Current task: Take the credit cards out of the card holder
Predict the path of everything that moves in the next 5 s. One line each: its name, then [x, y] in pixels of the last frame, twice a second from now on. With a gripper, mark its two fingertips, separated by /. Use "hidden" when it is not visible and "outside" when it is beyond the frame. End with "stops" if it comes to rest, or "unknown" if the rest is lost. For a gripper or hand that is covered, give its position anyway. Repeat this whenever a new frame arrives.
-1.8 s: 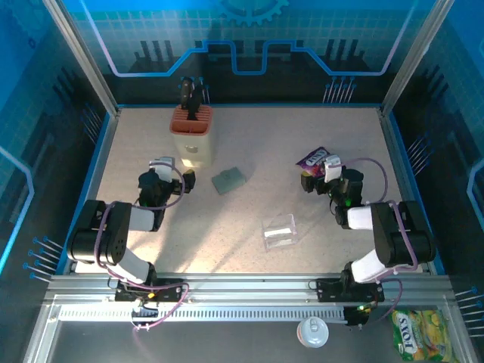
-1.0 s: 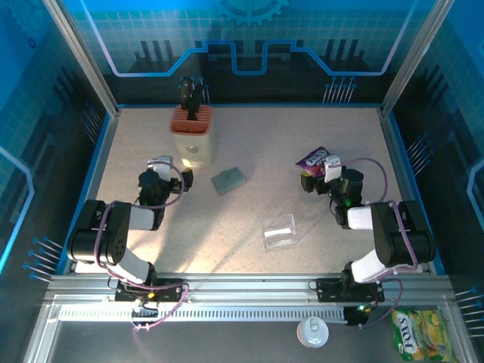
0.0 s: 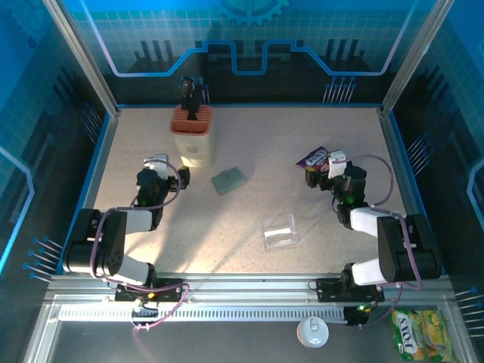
robot's left gripper: [158, 167]/[183, 167] [148, 158]/[175, 155] [151, 178]/[178, 174] [152, 179]/[178, 175] [152, 180]/[177, 174] [149, 183]/[174, 175] [148, 182]/[173, 172] [152, 181]/[178, 173] [148, 185]/[175, 179] [141, 184]/[169, 178] [139, 191]/[166, 183]
robot's right gripper: [310, 167]/[335, 161] [302, 157]/[328, 148] [300, 175]/[325, 166] [302, 175]/[328, 167] [297, 178]/[322, 170] [296, 178]/[319, 174] [295, 206]/[310, 205] [293, 218]/[301, 218] [291, 220]/[295, 219] stops

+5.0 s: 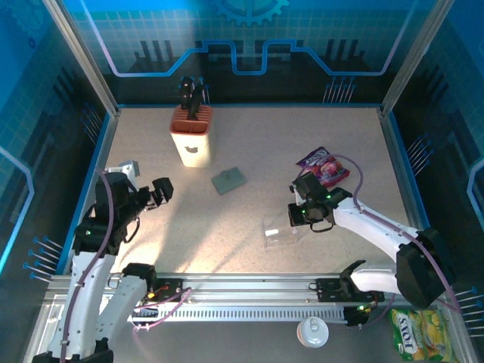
clear plastic box: [281, 229] [277, 205] [273, 182] [269, 177] [270, 172] stops
robot's left gripper: [139, 191]/[166, 183] [140, 193]/[167, 185] [140, 194]/[167, 185] [143, 194]/[170, 186] [143, 194]/[171, 186] [146, 194]/[174, 187] stops
robot's right gripper: [293, 217]/[294, 217] [294, 201]/[295, 201] [287, 172]/[288, 172] [284, 171]/[284, 171] [284, 162]/[284, 162] [283, 162]/[286, 162] [282, 161]/[288, 161] [259, 155]/[267, 155] [230, 165]/[239, 163] [224, 168]/[232, 166] [218, 176]/[230, 173]

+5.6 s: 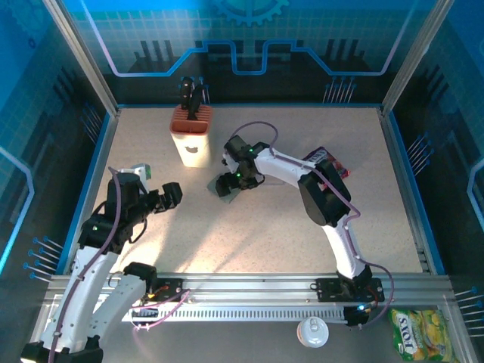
green card holder: [225, 188] [223, 189] [222, 190] [222, 190] [222, 190] [225, 191] [237, 197] [258, 212] [266, 220] [264, 222] [263, 223]
robot's left gripper: [149, 195]/[176, 188] [149, 198]/[176, 191] [149, 196]/[176, 191] [149, 197]/[176, 192] [148, 197]/[176, 192] [148, 196]/[176, 191] [149, 196]/[177, 192] [152, 197]/[179, 192] [157, 197]/[184, 194] stops
robot's right gripper: [222, 195]/[241, 190] [215, 199]/[236, 187] [211, 192]/[233, 181] [210, 194]/[231, 182] [211, 196]/[231, 184] [215, 194]/[232, 184] [228, 197]/[244, 190] [253, 213]/[271, 209] [256, 217]/[275, 215] [255, 222]/[274, 220] [253, 222]/[276, 219]

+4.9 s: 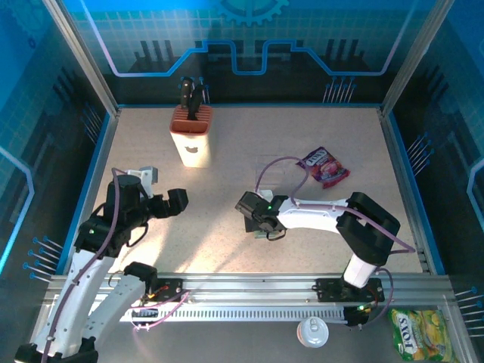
robot's left gripper: [157, 197]/[184, 194] [162, 201]/[188, 194] [184, 212]/[206, 200] [204, 216]/[222, 202] [212, 220]/[231, 206] [213, 221]/[231, 207] [218, 220]/[236, 209] [242, 220]/[253, 213] [254, 220]/[257, 218] [256, 223]/[256, 222] [256, 223]/[256, 223]
robot's right gripper: [254, 222]/[275, 220] [253, 220]/[277, 215] [256, 219]/[275, 215] [261, 221]/[273, 218] [261, 223]/[271, 220] [262, 222]/[272, 219] [264, 220]/[269, 219] [265, 220]/[268, 220] [267, 220]/[267, 220] [267, 221]/[268, 221] [271, 221]/[271, 221]

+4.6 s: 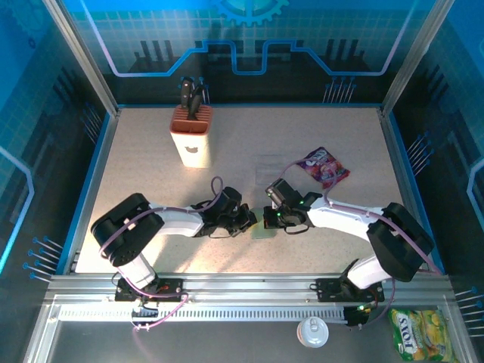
robot's right gripper: [267, 221]/[268, 221] [276, 221]/[276, 221] [276, 221]/[279, 221] [260, 221]/[269, 220] stops

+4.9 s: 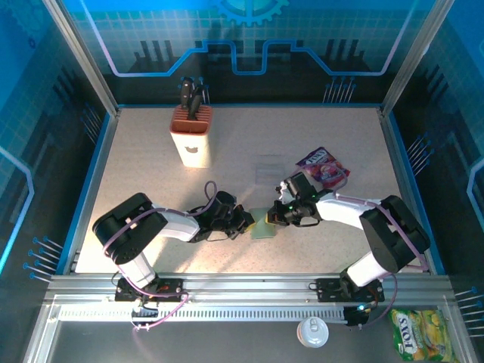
robot's left gripper: [253, 223]/[253, 223] [253, 223]/[253, 223] [254, 223]/[254, 222] [252, 224]/[254, 222] [251, 224]/[255, 221] [251, 223]/[252, 222] [247, 226]/[248, 225] [236, 228]/[237, 228] [234, 226]/[234, 226] [236, 225]/[237, 224] [236, 223]/[238, 222]
robot's right gripper: [269, 221]/[269, 221] [279, 223]/[279, 223] [284, 223]/[288, 223] [284, 224]/[286, 224] [285, 223]/[286, 223] [278, 213]/[279, 213] [265, 211]/[266, 211] [257, 212]/[258, 212] [258, 213]/[259, 213] [276, 213]/[276, 213] [299, 226]/[300, 226]

